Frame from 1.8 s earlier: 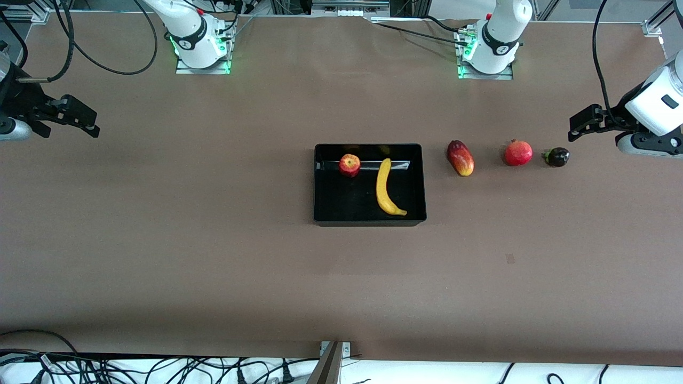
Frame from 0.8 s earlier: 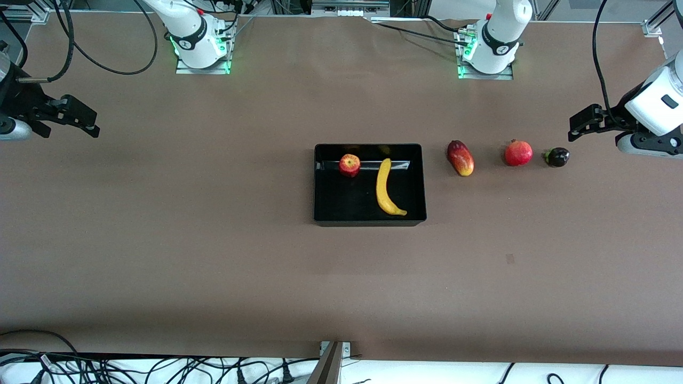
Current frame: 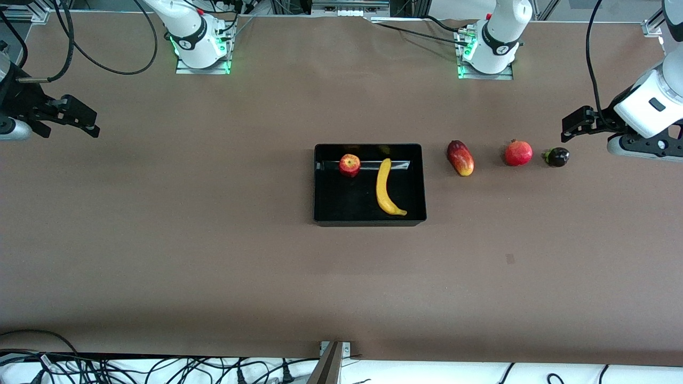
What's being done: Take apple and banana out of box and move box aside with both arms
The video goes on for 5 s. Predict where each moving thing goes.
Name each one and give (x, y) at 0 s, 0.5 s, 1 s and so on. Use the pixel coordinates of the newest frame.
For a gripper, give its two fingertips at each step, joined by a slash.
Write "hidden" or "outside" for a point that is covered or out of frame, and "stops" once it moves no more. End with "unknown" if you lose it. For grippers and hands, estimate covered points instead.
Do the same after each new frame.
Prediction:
red-yellow apple: (350, 164) (350, 164) (350, 164) (350, 164) hidden hidden hidden hidden hidden hidden (516, 220)
robot's left gripper: (564, 139)/(607, 143) (506, 161)/(545, 155) (413, 182)/(443, 168) (376, 176)/(404, 164) (350, 168)/(376, 159) (338, 168)/(365, 160) (332, 166)/(358, 159) (334, 168)/(357, 161) (337, 168)/(355, 162) (376, 175)/(397, 168) (479, 204)/(502, 203)

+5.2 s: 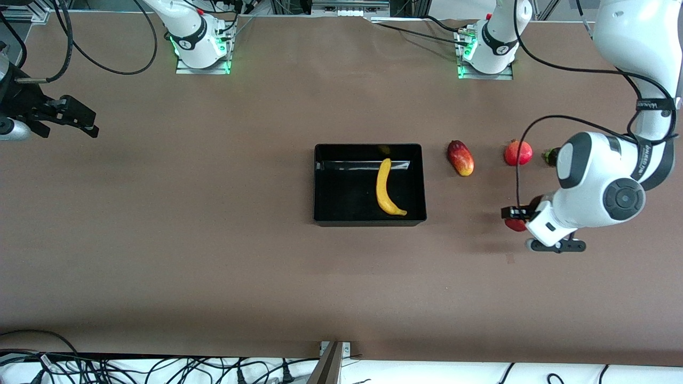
red-yellow apple: (516, 220) (510, 238) (514, 244) stops
yellow banana: (386, 189) (386, 189) (386, 189) (386, 189) (386, 189) (386, 189) (386, 189) (386, 189) (386, 189) (386, 186) (419, 177)
robot's left gripper: (506, 216)/(529, 216) (499, 234)/(521, 235) (502, 241)/(523, 242) (502, 234)/(533, 235) (417, 192)/(450, 192) (374, 189)/(404, 187) (364, 194)/(392, 190) (364, 198)/(391, 194) (367, 200)/(390, 196) (373, 199)/(383, 196) (390, 183)/(402, 180)

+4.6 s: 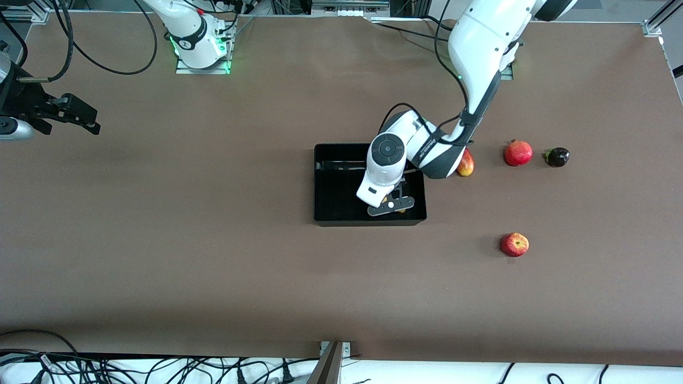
yellow banana: (386, 186) (430, 174) (539, 193) (590, 235) (584, 243) (571, 242) (560, 243) stops
robot's left gripper: (374, 196)/(385, 193) (405, 182)/(418, 179) (521, 198)/(535, 199) (577, 241)/(591, 243) (578, 252)/(591, 252) (555, 252)/(567, 251) (547, 254)/(558, 252) (548, 258)/(559, 256) (547, 254)/(576, 249) (581, 187)/(622, 192) (580, 117)/(627, 128)
robot's right gripper: (51, 130)/(96, 130) (52, 130)/(96, 130) (52, 130)/(96, 130) (52, 130)/(96, 130) (52, 130)/(96, 130) (52, 129)/(97, 130) (61, 133)/(105, 133) (96, 139)/(138, 135) (168, 134)/(207, 123) (217, 149)/(253, 141) (276, 162)/(309, 157)

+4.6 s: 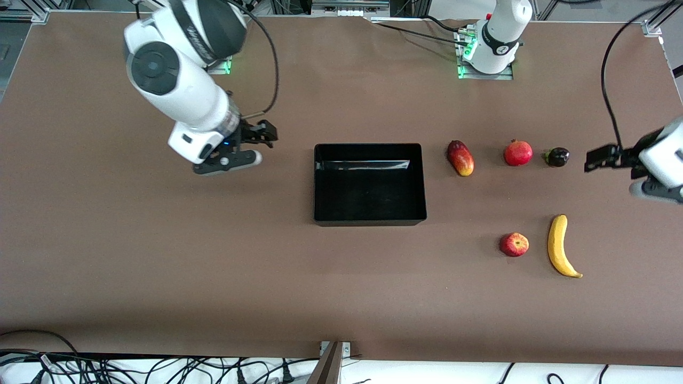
black rectangular box: (369, 185) (369, 185) (369, 185) (369, 184) (344, 188) (272, 195) (200, 191) (189, 191) stops
robot's left gripper: (587, 170)/(630, 176) (575, 102)/(622, 114) (571, 84)/(620, 94) (561, 87)/(609, 97) stops
robot's right gripper: (232, 152)/(268, 144) (286, 166)/(318, 161) (301, 179)/(330, 176) (312, 183)/(319, 182) (303, 186)/(304, 186) (201, 199)/(203, 199) (142, 197)/(143, 197) (141, 192)/(142, 192) (127, 195)/(143, 192) (92, 177)/(126, 172) (73, 126)/(113, 122)

